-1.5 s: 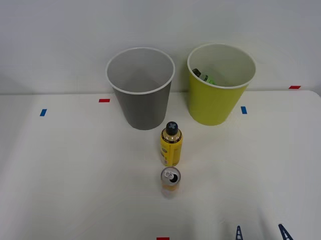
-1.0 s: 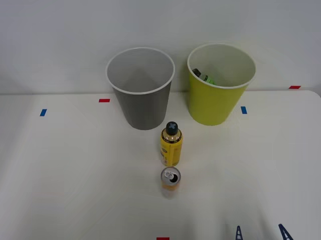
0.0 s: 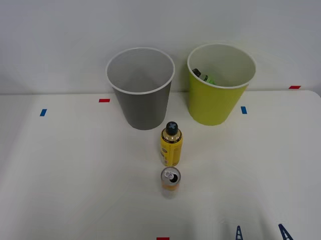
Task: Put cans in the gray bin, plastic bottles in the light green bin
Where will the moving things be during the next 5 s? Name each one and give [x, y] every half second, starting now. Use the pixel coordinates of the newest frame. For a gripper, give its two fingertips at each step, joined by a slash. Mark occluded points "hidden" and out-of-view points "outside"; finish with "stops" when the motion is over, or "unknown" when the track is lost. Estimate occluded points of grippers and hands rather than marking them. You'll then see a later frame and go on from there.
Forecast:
robot's right gripper: [241, 229]/[279, 227] [241, 229]/[279, 227] [241, 229]/[279, 227] [241, 229]/[279, 227] [239, 230]/[277, 228] [230, 227]/[265, 223] [206, 224]/[235, 210] [187, 210]/[218, 194] [176, 202]/[210, 182] [168, 198]/[202, 179] [163, 189]/[195, 171]

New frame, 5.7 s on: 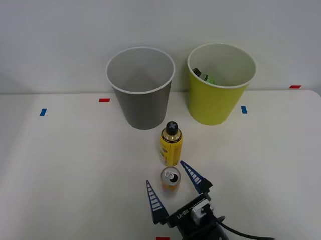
orange and white drink can: [171, 182] [171, 182] [168, 180] [176, 179] [184, 179] [191, 173] [192, 142] [175, 97] [159, 56] [145, 36] [137, 34]
robot's right gripper: [149, 182]/[180, 164] [148, 180]/[179, 162] [157, 170]/[168, 164] [170, 163]/[171, 163] [181, 168]/[182, 168] [187, 160]/[188, 159] [193, 122]/[194, 121] [182, 73]/[183, 73] [160, 31]/[161, 31] [141, 12]/[141, 12] [132, 9]/[132, 9]

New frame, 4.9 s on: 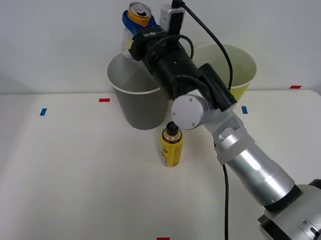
orange and white drink can: [136, 31] [143, 56] [149, 82] hidden hidden hidden hidden hidden hidden hidden hidden
robot's right gripper: [132, 10]/[132, 9] [130, 10]/[137, 9] [119, 11]/[144, 8] [126, 7]/[151, 4] [168, 35]/[192, 33] [218, 77]/[243, 75] [241, 128]/[270, 125] [249, 146]/[279, 142] [241, 175]/[267, 172] [239, 204]/[263, 202] [237, 218]/[263, 213]

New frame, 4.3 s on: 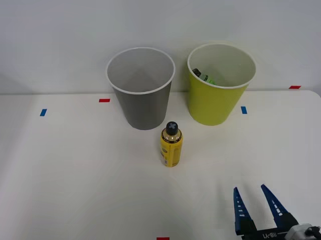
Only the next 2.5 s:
robot's right gripper: [238, 191]/[262, 189] [238, 213]/[262, 209] [235, 227]/[262, 221] [242, 228]/[269, 223] stops

